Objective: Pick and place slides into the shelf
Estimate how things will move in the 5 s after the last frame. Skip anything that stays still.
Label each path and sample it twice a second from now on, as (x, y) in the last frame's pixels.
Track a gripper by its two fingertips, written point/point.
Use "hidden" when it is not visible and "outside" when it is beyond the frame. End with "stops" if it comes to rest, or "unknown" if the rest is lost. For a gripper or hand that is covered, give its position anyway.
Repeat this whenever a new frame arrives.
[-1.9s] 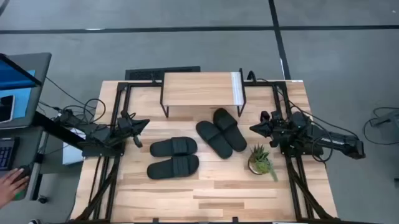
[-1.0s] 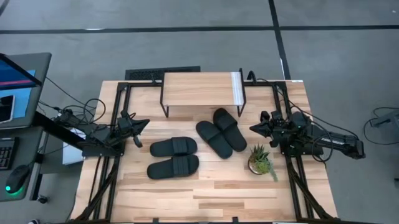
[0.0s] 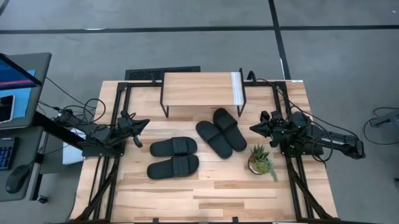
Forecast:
robot's left gripper: (150, 120)/(150, 120) (150, 120)/(150, 120) (150, 120)/(150, 120) (150, 120)/(150, 120) (149, 119)/(149, 119) (153, 128)/(153, 128) (152, 127)/(152, 127) (151, 122)/(151, 122) (152, 123)/(152, 125) (153, 128)/(153, 131) (154, 140)/(153, 143)
robot's right gripper: (249, 128)/(249, 128) (249, 128)/(249, 128) (249, 128)/(249, 128) (249, 128)/(249, 128) (251, 113)/(251, 113) (252, 110)/(252, 110) (274, 94)/(274, 94) (270, 96)/(270, 96) (267, 97)/(267, 97) (264, 99)/(264, 99) (262, 99)/(262, 99)

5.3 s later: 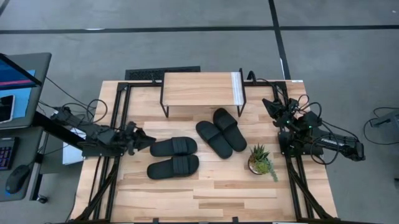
robot's left gripper: (156, 140)/(156, 143) (159, 143)/(159, 147) (159, 145)/(160, 149) (143, 134)/(145, 140) (146, 142)/(148, 148) (151, 146)/(155, 150) (151, 150)/(156, 151) (146, 147)/(151, 148) (148, 148)/(153, 149) (149, 147)/(154, 148) (152, 150)/(157, 151)
robot's right gripper: (262, 100)/(262, 100) (262, 100)/(262, 100) (261, 100)/(261, 100) (259, 102)/(259, 102) (258, 103)/(258, 103) (257, 106)/(257, 106) (255, 109)/(255, 109) stops

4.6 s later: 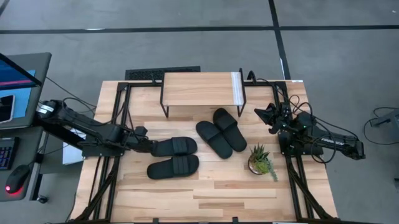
black slide sandal: (173, 147) (174, 148) (175, 149) (175, 150) (177, 145) (180, 134) (178, 118) (176, 102) (174, 85) (174, 70) (179, 75)
robot's left gripper: (149, 148)/(154, 148) (153, 150)/(158, 151) (154, 150)/(154, 150) (155, 149)/(156, 150) (157, 144)/(157, 144) (160, 137)/(160, 137) (165, 127)/(165, 127) (169, 118)/(169, 118) (161, 97)/(161, 97) (167, 88)/(167, 88) (175, 100)/(175, 100)
robot's right gripper: (254, 110)/(254, 110) (254, 110)/(254, 110) (253, 111)/(253, 111) (252, 112)/(252, 112) (252, 112)/(252, 112) (252, 112)/(252, 112) (252, 112)/(252, 112) (252, 112)/(252, 112) (251, 114)/(251, 114) (250, 119)/(250, 119) (250, 125)/(250, 125)

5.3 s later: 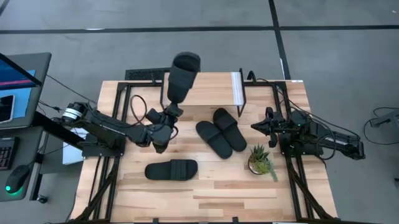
black slide sandal: (183, 78) (175, 52) (177, 60) (179, 69) (182, 78) (184, 87) (186, 91) (186, 93) (182, 87) (180, 81) (178, 79)
robot's left gripper: (175, 97)/(175, 97) (155, 69)/(156, 69) (140, 48)/(140, 47) (149, 72)/(149, 72) (154, 89)/(154, 89) (163, 102)/(163, 102) (176, 110)/(176, 110) (170, 110)/(170, 110) (164, 103)/(164, 103) (164, 98)/(164, 98) (162, 95)/(162, 95)

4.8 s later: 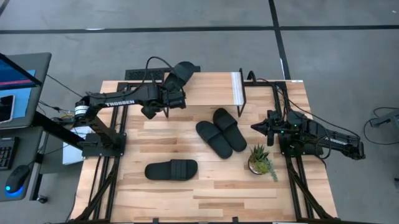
robot's left gripper: (162, 97)/(162, 97) (160, 97)/(160, 97) (159, 97)/(159, 97) (159, 96)/(159, 95) (159, 96)/(161, 94) (161, 96)/(165, 92) (166, 100)/(170, 95) (174, 96)/(178, 93) (178, 91)/(183, 94) (158, 84)/(158, 84) (154, 80)/(154, 80)
robot's right gripper: (250, 127)/(250, 127) (250, 127)/(250, 127) (250, 127)/(250, 127) (250, 127)/(250, 127) (250, 127)/(250, 127) (250, 127)/(250, 127) (250, 127)/(250, 127) (250, 128)/(250, 128) (251, 126)/(251, 126) (251, 100)/(251, 100) (243, 84)/(243, 84)

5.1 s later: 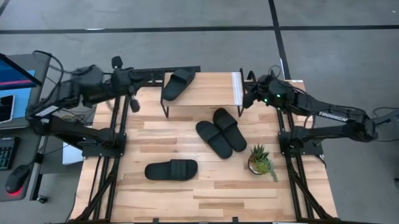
robot's left gripper: (152, 78)/(152, 78) (154, 88)/(154, 88) (157, 93)/(157, 93) (160, 92)/(160, 92) (170, 91)/(170, 91) (191, 76)/(191, 76) (189, 51)/(189, 51) (185, 59)/(185, 59) (181, 63)/(181, 63) (182, 68)/(182, 68) (184, 69)/(184, 69)

